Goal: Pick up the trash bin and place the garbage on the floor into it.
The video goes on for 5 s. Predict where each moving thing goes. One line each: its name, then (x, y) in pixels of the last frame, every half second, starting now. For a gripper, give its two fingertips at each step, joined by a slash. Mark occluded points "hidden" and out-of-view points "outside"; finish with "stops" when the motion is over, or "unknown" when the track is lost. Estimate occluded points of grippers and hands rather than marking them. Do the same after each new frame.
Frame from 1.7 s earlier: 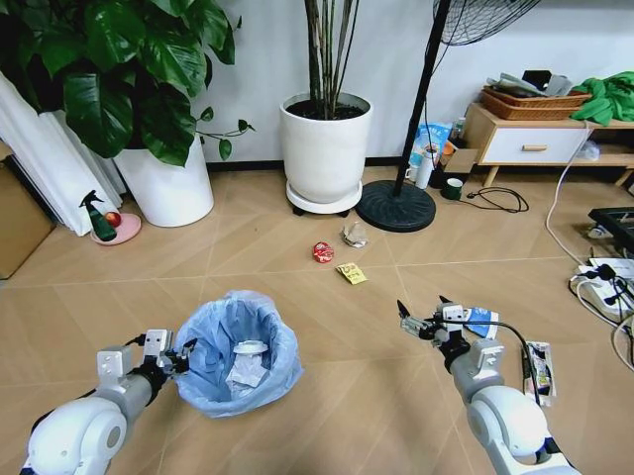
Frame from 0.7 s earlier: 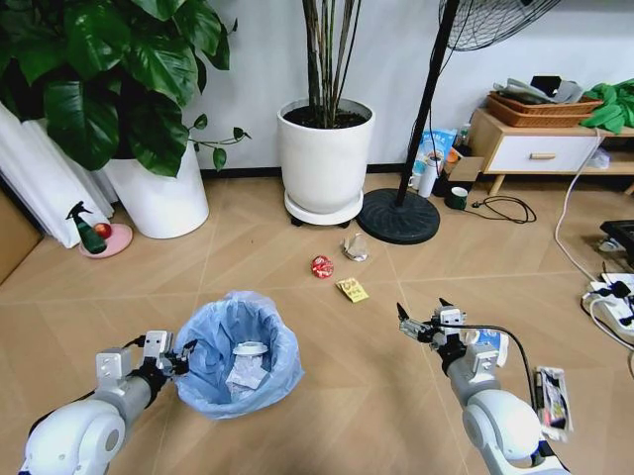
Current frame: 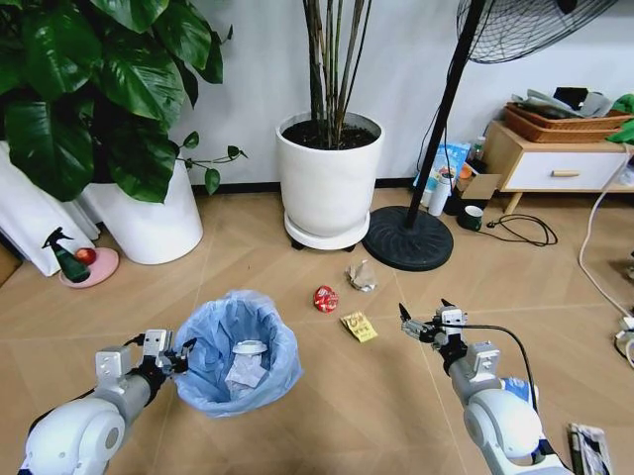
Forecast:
trash bin with blue liner: (239, 353) (239, 353) (238, 351) (238, 352) (238, 352) (237, 350) (236, 350) (237, 350) (237, 349) (237, 349) (241, 337)
yellow snack packet: (360, 327) (365, 360) (369, 378) (368, 377) (368, 376) (368, 376) (367, 376) (365, 376) (366, 371) (377, 353) (382, 307)
crushed red can: (325, 299) (327, 327) (329, 343) stops
crumpled brown paper: (362, 276) (366, 301) (369, 316) stops
robot's left gripper: (194, 342)/(195, 342) (195, 342)/(195, 342) (193, 341)/(193, 341) (195, 341)/(195, 341) (195, 341)/(196, 341) (193, 339)/(193, 339) (193, 339)/(193, 339) (194, 339)/(194, 339) (194, 339)/(194, 339) (194, 339)/(194, 339) (199, 327)/(200, 327)
robot's right gripper: (439, 300)/(402, 305) (438, 302)/(402, 307) (427, 323)/(395, 331) (429, 349)/(407, 369) (395, 362)/(376, 385) (382, 366)/(362, 387) (376, 371)/(356, 390) (374, 372)/(357, 387) (369, 376)/(363, 382) (372, 372)/(372, 372) (383, 311)/(382, 311)

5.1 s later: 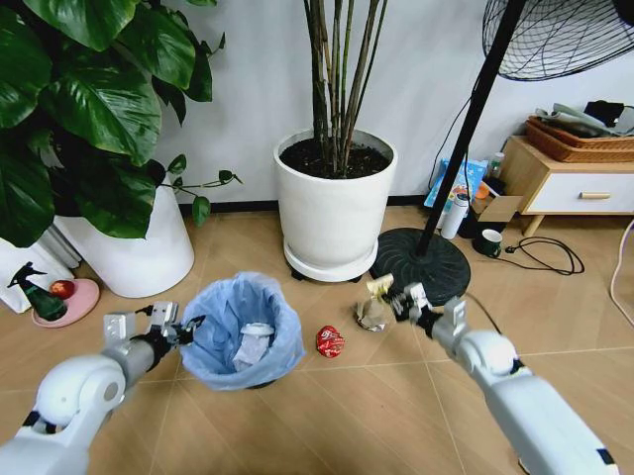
trash bin with blue liner: (243, 332) (256, 316) (266, 313) (270, 311) (271, 309) (268, 309) (263, 307) (257, 305) (253, 306) stops
yellow snack packet: (381, 289) (340, 246) (273, 254) (266, 271) (270, 287) (278, 329) (273, 327) (267, 325) stops
robot's left gripper: (202, 321)/(202, 321) (219, 300)/(219, 300) (230, 297)/(230, 297) (234, 294)/(234, 294) (235, 293)/(235, 293) (232, 293)/(232, 293) (217, 293)/(217, 293) stops
robot's right gripper: (381, 296)/(381, 296) (337, 249)/(336, 249) (277, 256)/(277, 256) (271, 273)/(264, 282) (279, 268)/(258, 294) (289, 249)/(263, 275) (368, 229)/(341, 246) (387, 295)/(362, 307) (342, 320)/(318, 332) (335, 329)/(312, 342) (336, 327)/(313, 341)

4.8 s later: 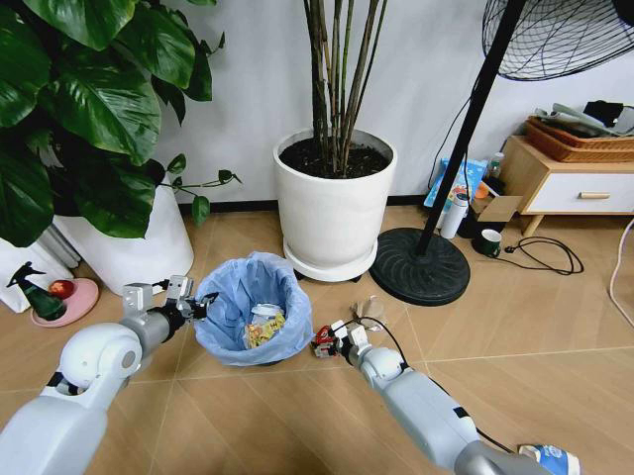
crushed red can: (327, 341) (327, 340) (328, 339) (329, 342) (339, 325) (339, 270) (302, 239) (266, 280) (256, 320) (248, 326) (246, 325)
robot's right gripper: (335, 329)/(312, 342) (336, 330)/(313, 343) (333, 334)/(317, 343) (331, 338)/(323, 342) (339, 329)/(331, 332) (349, 256)/(341, 258) (299, 217)/(290, 222) (257, 264)/(248, 271) (261, 266)/(240, 285) (318, 215)/(289, 231) (387, 274)/(362, 283)

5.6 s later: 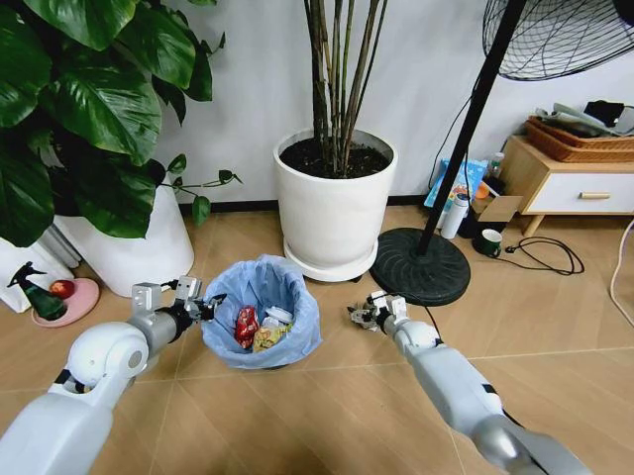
crumpled brown paper: (371, 314) (371, 314) (371, 314) (371, 309) (371, 305) (371, 287) (362, 237) (301, 210) (274, 249) (258, 287) (260, 324)
robot's right gripper: (374, 300)/(350, 307) (382, 305)/(358, 311) (387, 311)/(362, 316) (378, 314)/(367, 317) (372, 317)/(372, 317) (372, 295)/(372, 295) (365, 245)/(365, 245) (312, 218)/(312, 218) (267, 264)/(267, 264) (271, 278)/(264, 289) (278, 270)/(260, 301)

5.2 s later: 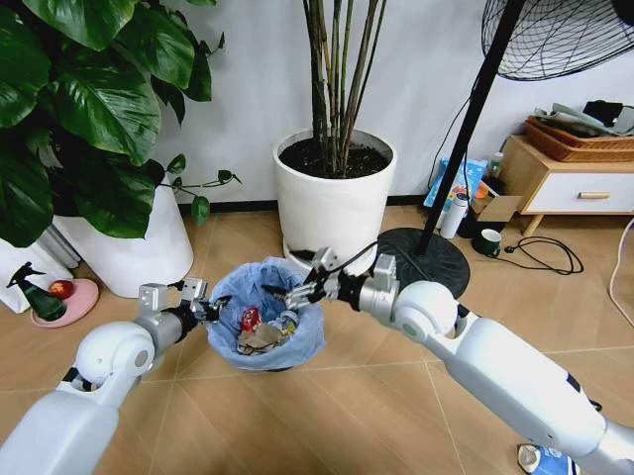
trash bin with blue liner: (266, 315) (265, 314) (258, 316) (246, 332) (248, 333) (249, 331) (248, 332) (249, 334) (250, 337) (251, 341) (251, 342)
yellow snack packet: (276, 336) (274, 335) (267, 336) (258, 353) (260, 354) (262, 352) (262, 353) (263, 356) (264, 359) (265, 362) (265, 365)
crushed red can: (251, 328) (249, 327) (243, 329) (231, 343) (232, 343) (233, 341) (233, 341) (233, 344) (234, 347) stops
crumpled brown paper: (261, 339) (259, 338) (253, 340) (241, 358) (243, 360) (245, 358) (244, 358) (245, 361) (246, 365) (247, 368) (247, 370)
black and white toothpaste box: hidden hidden hidden hidden hidden hidden hidden hidden hidden (580, 451) (561, 422)
robot's left gripper: (229, 299)/(229, 299) (227, 299)/(227, 299) (219, 302)/(219, 302) (207, 317)/(208, 317) (209, 321)/(209, 321) (213, 314)/(213, 314) (210, 315)/(210, 315) (211, 316)/(211, 316) (211, 321)/(211, 321) stops
robot's right gripper: (289, 255)/(266, 286) (362, 221)/(332, 236) (411, 244)/(375, 250) (437, 256)/(398, 261) (471, 274)/(429, 276) (482, 288)/(438, 292) (474, 294)/(431, 297) (475, 293)/(431, 297) (473, 295)/(429, 299) stops

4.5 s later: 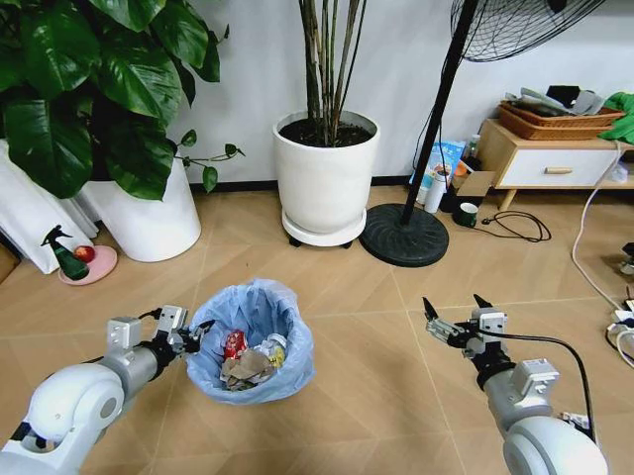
trash bin with blue liner: (251, 341) (251, 342) (252, 343) (252, 345) (254, 346) stops
yellow snack packet: (265, 362) (265, 365) (266, 367) (267, 368) (269, 369) stops
crumpled brown paper: (247, 368) (247, 370) (248, 371) (248, 372) (251, 373) stops
black and white toothpaste box: (580, 451) (561, 422) (542, 392) (499, 396) (458, 400) (439, 401) stops
robot's left gripper: (212, 324)/(212, 324) (212, 324)/(212, 324) (213, 325)/(213, 325) (214, 325)/(214, 325) (216, 327)/(216, 327) stops
robot's right gripper: (471, 296)/(428, 300) (469, 298)/(426, 301) (469, 303)/(426, 306) (468, 302)/(425, 306) (468, 302)/(426, 306) (477, 318)/(435, 319) (487, 354)/(451, 356) (468, 374)/(438, 380) (455, 384)/(426, 388) (444, 386)/(423, 388) (434, 389)/(429, 389)

